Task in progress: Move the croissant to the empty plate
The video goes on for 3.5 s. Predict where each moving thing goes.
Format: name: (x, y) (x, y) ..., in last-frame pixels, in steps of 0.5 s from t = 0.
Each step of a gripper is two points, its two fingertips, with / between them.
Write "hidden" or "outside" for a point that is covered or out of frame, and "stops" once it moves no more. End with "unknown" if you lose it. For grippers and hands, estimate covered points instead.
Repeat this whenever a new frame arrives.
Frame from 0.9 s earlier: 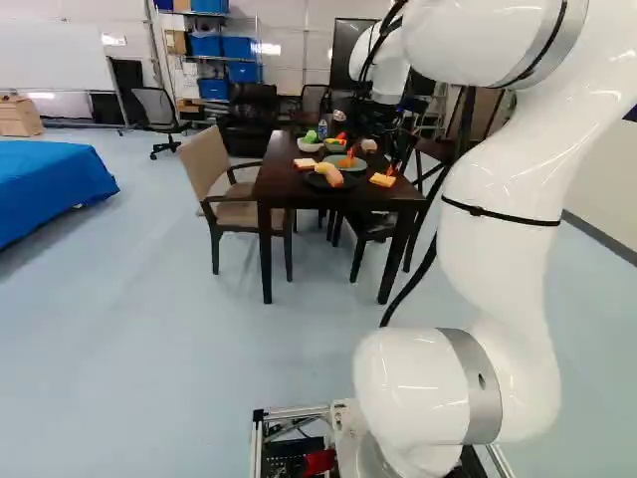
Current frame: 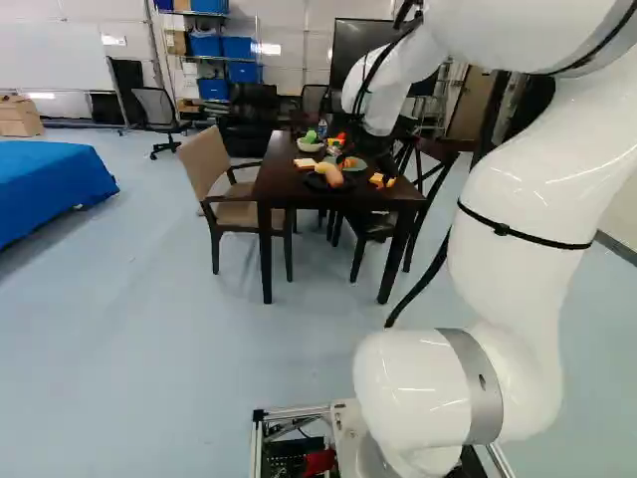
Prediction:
robot's right gripper: (343, 173)/(378, 189) (337, 182)/(373, 197) (332, 193)/(370, 203) (330, 202)/(369, 209) (329, 210)/(370, 213) (329, 216)/(371, 217) stops

